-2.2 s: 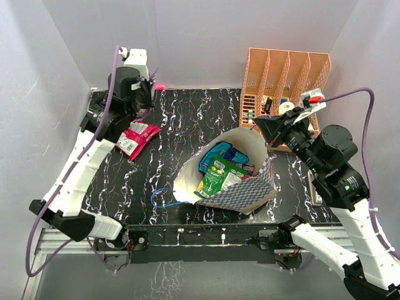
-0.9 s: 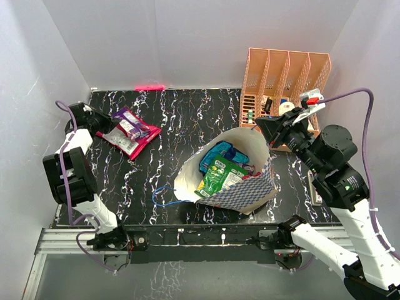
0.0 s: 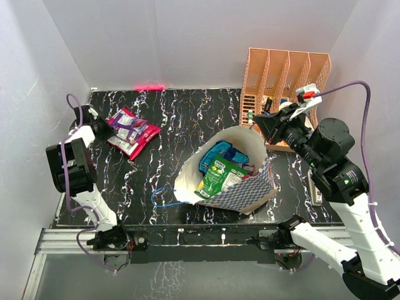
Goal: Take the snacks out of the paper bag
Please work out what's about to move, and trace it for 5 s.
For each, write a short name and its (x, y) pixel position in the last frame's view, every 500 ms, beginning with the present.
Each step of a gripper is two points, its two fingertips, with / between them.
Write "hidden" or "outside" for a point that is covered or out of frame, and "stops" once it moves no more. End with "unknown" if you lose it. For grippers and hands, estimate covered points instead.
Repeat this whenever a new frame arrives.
robot's left gripper: (116, 133)/(116, 132) (113, 124)/(125, 116) (162, 121)/(177, 120) (214, 163)/(221, 167) (218, 165)/(219, 166) (209, 157)/(210, 158) (209, 156)/(211, 158) (204, 150)/(211, 156) (203, 150)/(210, 158) (206, 159)/(210, 163) (209, 162)/(209, 162)

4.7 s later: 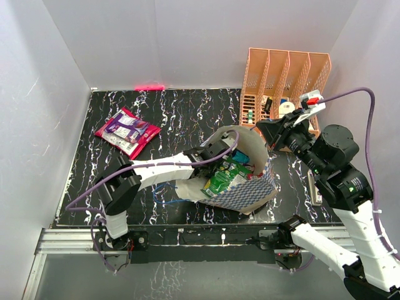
blue checkered paper bag: (229, 172) (230, 175) (228, 181) (229, 179) (235, 177) (236, 175) (237, 173) (240, 173) stops
large red snack packet: (127, 133) (127, 133) (127, 133) (127, 133) (127, 133) (127, 133) (127, 133) (127, 133) (127, 135) (127, 137) (122, 144)
purple snack packet: (127, 127) (127, 127) (127, 127) (127, 127) (127, 127) hidden (127, 127) (127, 128) (127, 129) (127, 131) (124, 138)
blue snack packet: (227, 159) (218, 163) (213, 168) (221, 168) (223, 141) (191, 111) (146, 105) (123, 116) (123, 116) (126, 122) (124, 130)
green snack packet: (226, 178) (227, 185) (228, 190) (230, 192) (232, 193) (233, 191) (235, 190) stops
robot's left gripper: (209, 162)/(209, 162) (211, 160)/(211, 160) (211, 164)/(211, 164) (223, 167)/(223, 167) (224, 135)/(224, 135) (197, 95)/(197, 95) (143, 89)/(143, 89) (110, 100)/(110, 100) (119, 103)/(119, 103) (115, 119)/(115, 119) (114, 134)/(114, 134)
robot's right gripper: (258, 121)/(259, 121) (259, 121)/(260, 121) (259, 119)/(259, 119) (244, 115)/(245, 115) (247, 112)/(247, 112) (254, 113)/(255, 113) (257, 118)/(258, 118) (258, 124)/(259, 124) (258, 126)/(259, 126) (256, 126)/(257, 126) (255, 127)/(255, 127)

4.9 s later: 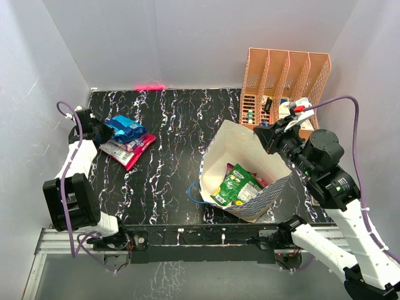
blue checkered paper bag: (242, 172) (243, 171) (243, 171) (243, 171) (243, 171) (243, 171) (243, 171) (243, 171) (233, 179) (232, 183) (230, 189)
blue snack packet: (125, 129) (119, 136) (114, 140) stops
green snack packet: (237, 187) (237, 187) (237, 187) (237, 187) (237, 187) (237, 187) (237, 187) (237, 188) (235, 191) (234, 194) (230, 193)
robot's left gripper: (114, 132)/(114, 132) (110, 149)/(110, 149) (112, 156)/(112, 156) (112, 159)/(113, 157) (106, 166)/(114, 153) (96, 148)/(108, 134) (119, 140)/(132, 130) (121, 145)/(136, 134) (157, 127)/(174, 123) (161, 142)/(175, 139) (160, 145)/(175, 144)
robot's right gripper: (255, 127)/(255, 127) (253, 127)/(254, 127) (253, 128)/(254, 128) (254, 128)/(254, 128) (254, 129)/(254, 128) (253, 129)/(254, 128) (253, 129)/(254, 128) (253, 129)/(253, 128) (229, 150)/(229, 150) (204, 174)/(203, 173) (250, 121)/(251, 121)

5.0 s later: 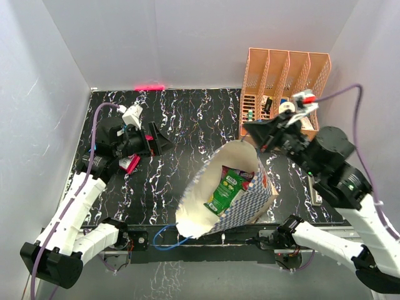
blue checkered paper bag: (227, 191) (256, 170) (262, 160) (260, 163) (261, 174) (267, 175) (267, 174) (267, 174) (268, 173) (268, 173) (267, 178)
green snack packet: (227, 194) (257, 170) hidden (245, 166) (248, 187) (249, 189) (249, 189) (249, 189) (252, 188) (252, 187) (250, 197)
robot's left gripper: (160, 146)/(175, 144) (159, 144)/(175, 143) (161, 144)/(176, 144) (169, 153)/(180, 153) (191, 175)/(204, 177) (218, 202)/(226, 208) (229, 195)/(233, 197) (229, 188)/(246, 194) (233, 191)/(248, 196) (240, 193)/(240, 193) (239, 193)/(239, 193)
robot's right gripper: (244, 123)/(244, 122) (294, 110)/(295, 110) (225, 137)/(226, 137) (248, 155)/(248, 155) (269, 142)/(270, 142) (284, 129)/(285, 129) (274, 130)/(275, 130) (271, 133)/(272, 133) (274, 136)/(274, 136) stops

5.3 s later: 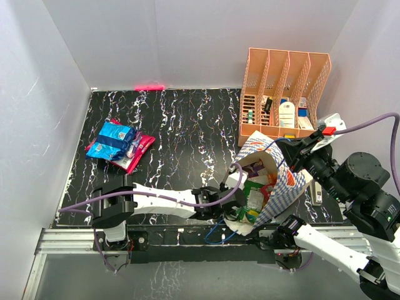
green snack packet: (249, 202) (248, 202) (248, 202) (246, 202) (237, 195) (220, 179) (171, 139) (122, 118) (110, 126) (114, 130) (115, 131)
robot's left gripper: (235, 201)/(235, 201) (228, 197)/(242, 205) (227, 200)/(240, 205) (234, 202)/(234, 202) (232, 197)/(232, 197) (208, 176)/(208, 176) (164, 131)/(164, 131) (110, 121)/(110, 121) (103, 129)/(103, 129) (110, 137)/(110, 137) (109, 145)/(111, 140)
robot's right gripper: (276, 138)/(276, 138) (271, 139)/(272, 138) (270, 139)/(271, 139) (271, 138)/(272, 138) (278, 127)/(278, 127) (280, 122)/(281, 122) (286, 123)/(286, 122) (285, 124)/(286, 124) (288, 126)/(288, 125) stops

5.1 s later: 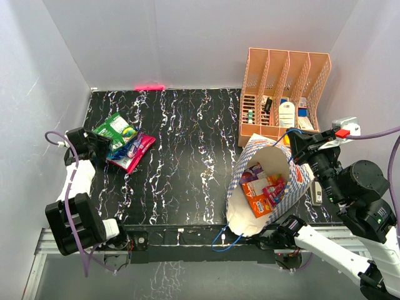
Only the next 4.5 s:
blue checkered paper bag: (268, 183) (268, 183) (265, 182) (256, 177) stops
orange snack packet: (261, 196) (261, 196) (258, 195) (247, 189) (244, 186) stops
robot's left gripper: (109, 148)/(111, 140) (102, 148)/(108, 132) (154, 138)/(167, 129) (202, 153)/(219, 155) (203, 157)/(218, 161) (224, 187)/(233, 192) (222, 184)/(233, 189) (216, 180)/(228, 184) (219, 187)/(228, 190) (238, 188)/(245, 190)
robot's right gripper: (288, 127)/(288, 127) (286, 127)/(287, 127) (274, 124)/(275, 124) (258, 116)/(258, 116) (262, 122)/(262, 121) (270, 125)/(271, 125) (275, 125)/(276, 125) (275, 126)/(276, 126) (276, 128)/(277, 127) (289, 136)/(290, 136)

